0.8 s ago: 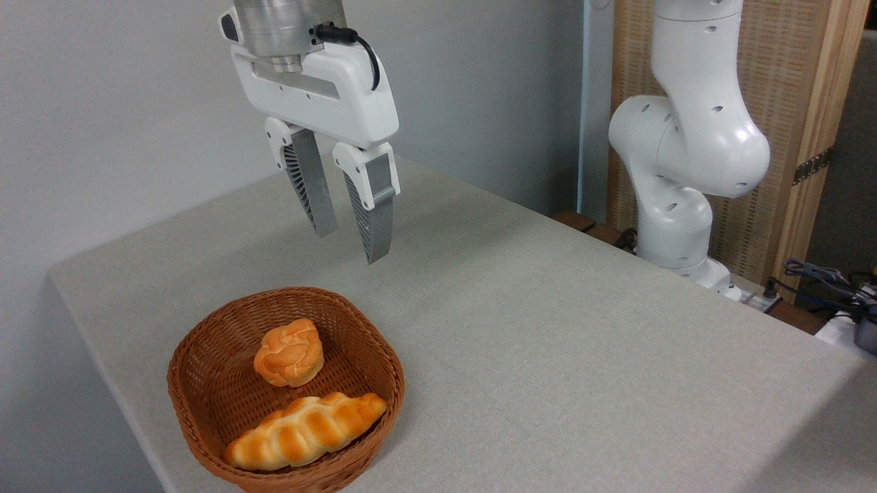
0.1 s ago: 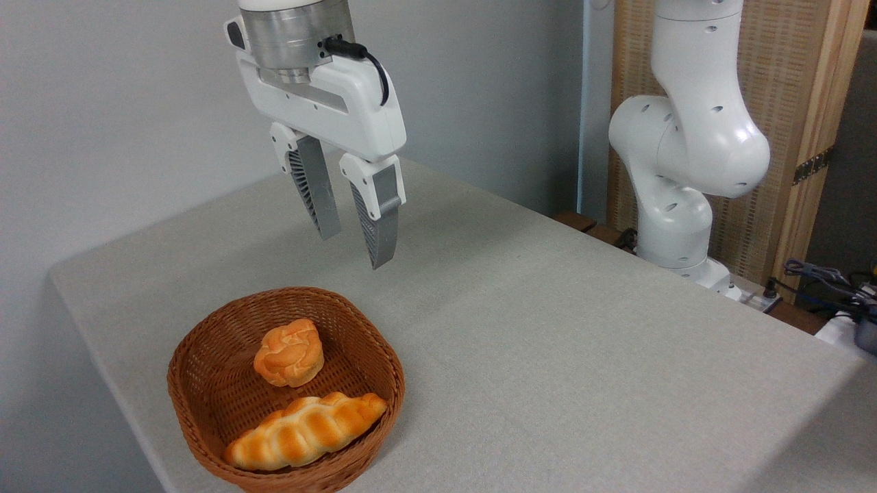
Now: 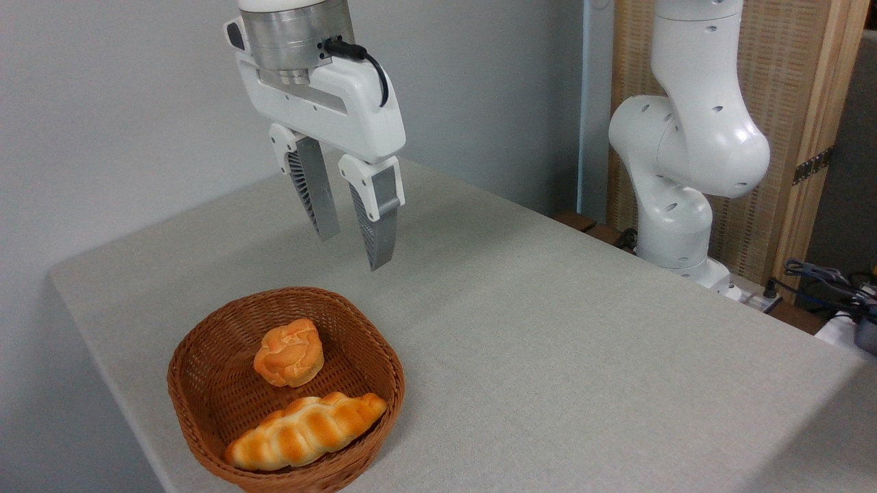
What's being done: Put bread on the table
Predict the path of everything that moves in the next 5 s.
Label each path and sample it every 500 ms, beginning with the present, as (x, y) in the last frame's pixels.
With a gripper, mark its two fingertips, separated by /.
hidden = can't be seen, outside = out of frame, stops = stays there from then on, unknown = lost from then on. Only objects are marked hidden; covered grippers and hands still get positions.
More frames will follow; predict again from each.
round golden bread roll: (289, 353) (289, 353) (289, 353) (289, 353) (288, 353) (286, 353) (286, 352) (316, 326) (353, 294) (390, 261) (416, 270)
robot gripper: (329, 238)/(380, 266) (296, 274)/(338, 308) (278, 310)/(314, 346) (274, 328)/(305, 363) (272, 333)/(301, 367) (272, 337)/(296, 365) (276, 340)/(293, 360) (307, 316)/(321, 333) (344, 285)/(358, 300) (382, 254)/(394, 268) (393, 245)/(409, 266)

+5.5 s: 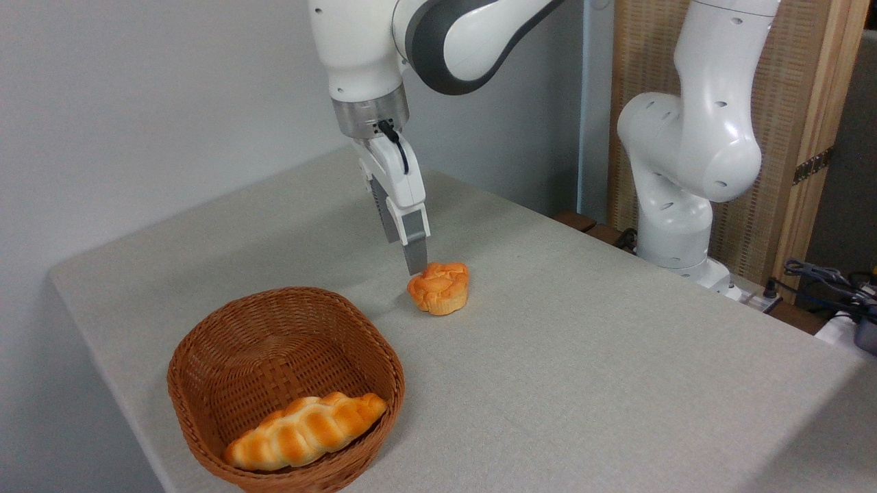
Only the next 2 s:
robot gripper: (397, 241)/(418, 273) (351, 218)/(385, 248) (335, 221)/(373, 252) (319, 225)/(361, 255) (310, 227)/(354, 257)

